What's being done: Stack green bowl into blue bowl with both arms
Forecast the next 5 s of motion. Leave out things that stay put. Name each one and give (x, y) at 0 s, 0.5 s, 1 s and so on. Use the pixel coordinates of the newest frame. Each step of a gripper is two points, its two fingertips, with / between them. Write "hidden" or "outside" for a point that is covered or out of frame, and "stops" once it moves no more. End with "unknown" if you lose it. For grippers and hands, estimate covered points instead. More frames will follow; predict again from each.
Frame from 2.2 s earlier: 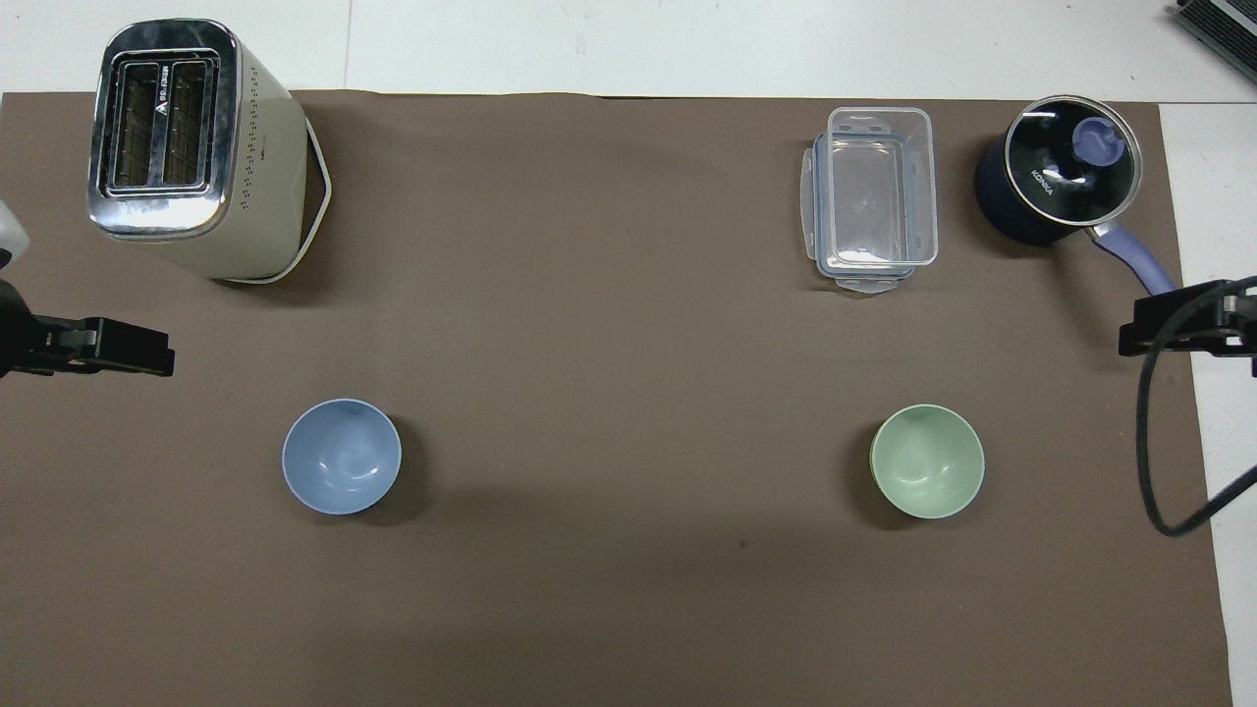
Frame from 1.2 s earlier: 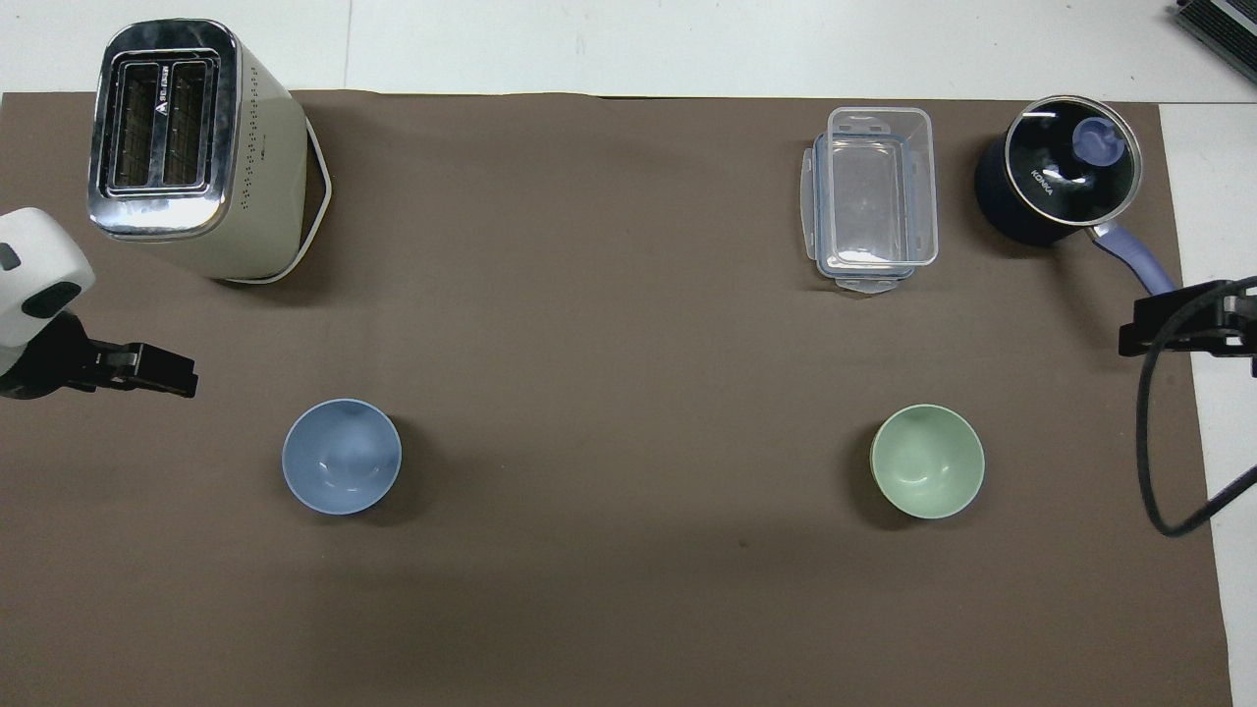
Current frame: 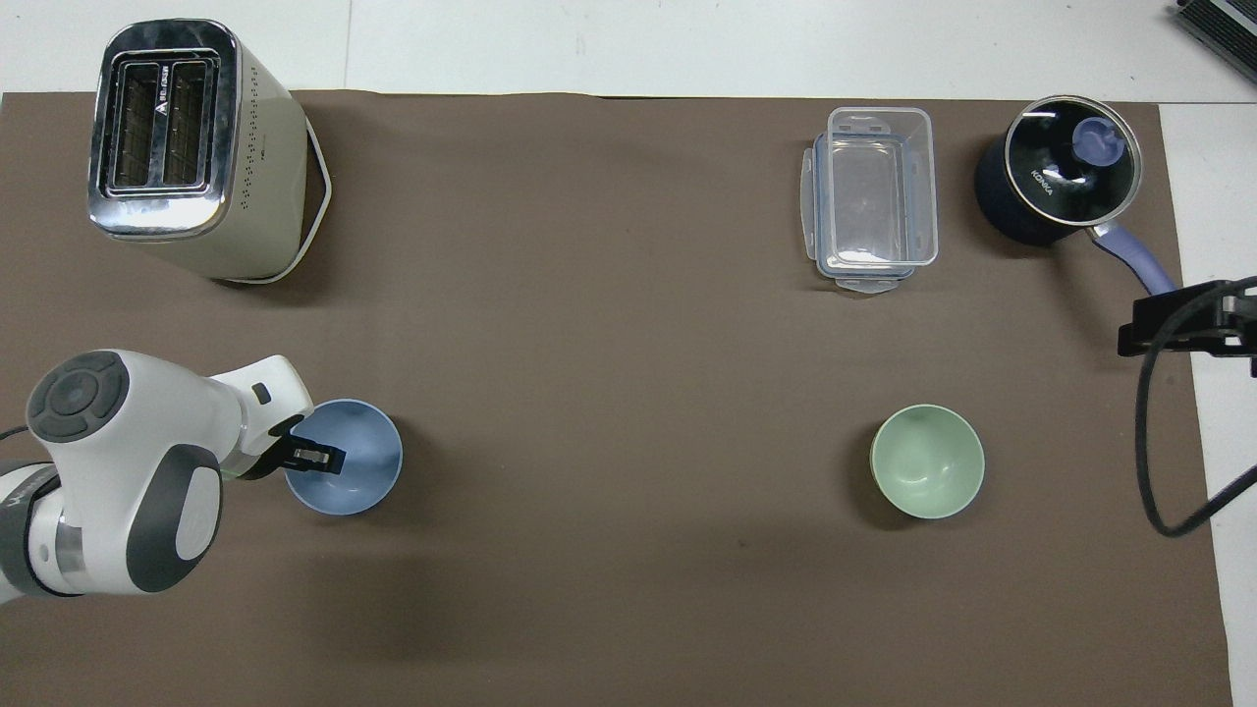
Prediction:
blue bowl: (342, 456) (355, 460) (416, 463) (550, 499) (587, 509) stops
robot's left gripper: (331, 458)/(287, 450) (306, 447)/(303, 447) (364, 450)/(361, 449) (506, 494)/(503, 494) (546, 492)/(518, 492) (468, 389)/(393, 399) (278, 323)/(192, 333) (184, 333)/(74, 337) stops
robot's right gripper: outside/(1132, 342) outside/(1132, 342) outside/(1132, 342) outside/(1132, 342) outside/(1132, 342) outside/(1132, 342) outside/(1132, 342) outside/(1131, 342) (1252, 364)/(1126, 345) (1149, 366)/(1043, 351) (1044, 402)/(960, 390)

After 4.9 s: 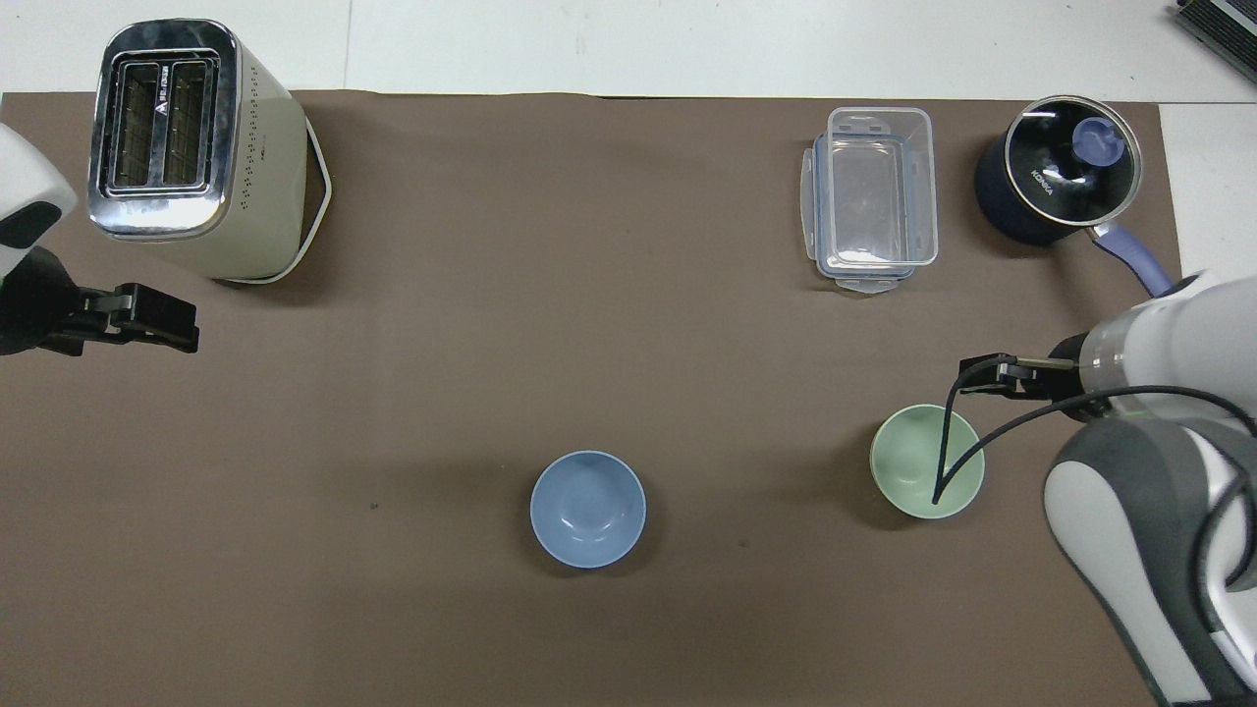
green bowl: (927, 462) (927, 462) (927, 462) (922, 460) (877, 465) (754, 492) (621, 518) (582, 511) stops
robot's right gripper: (1057, 396)/(971, 383) (1013, 434)/(939, 426) (1008, 444)/(938, 438) (975, 457)/(959, 457) (952, 460)/(948, 460) (797, 498)/(793, 498) (673, 518)/(669, 518) (645, 509)/(641, 509) (647, 508)/(642, 508) (663, 501)/(618, 500) (789, 451)/(704, 442)

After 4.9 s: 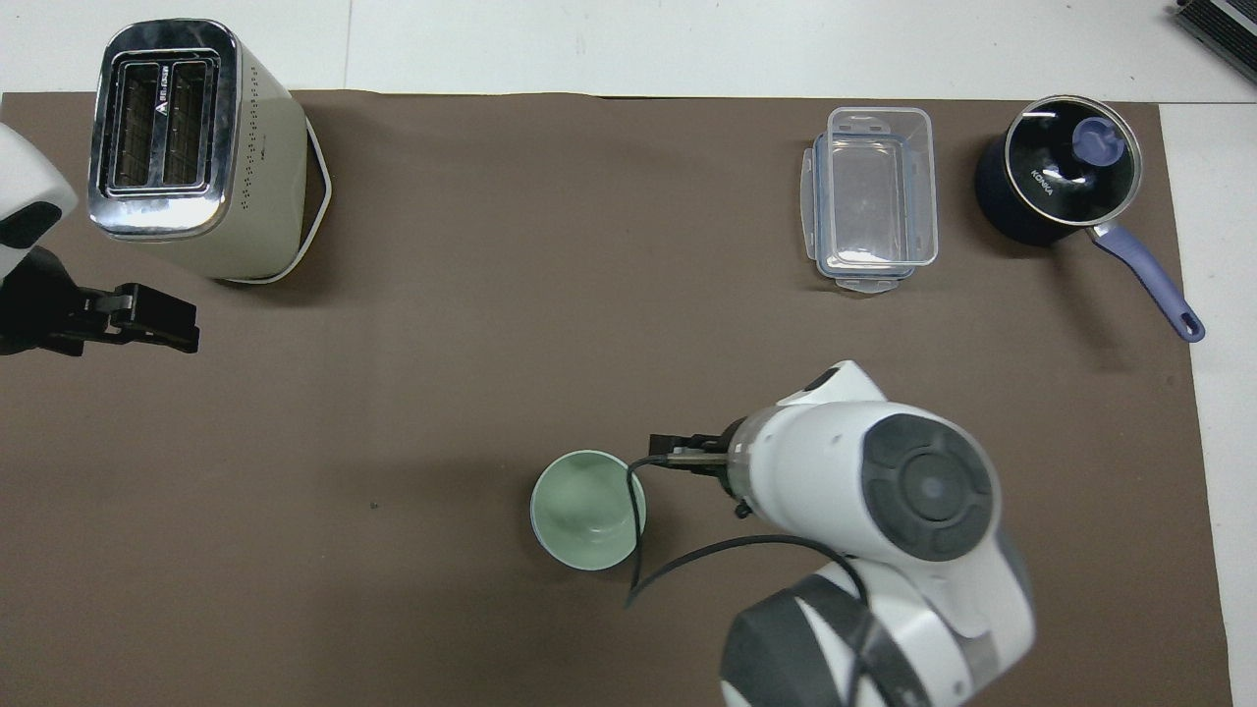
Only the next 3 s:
robot's right gripper: (759, 458)/(675, 450) (1018, 397)/(921, 380) (1217, 343)/(1097, 323) (1245, 337)/(1118, 318) (1245, 344)/(1118, 328) stops

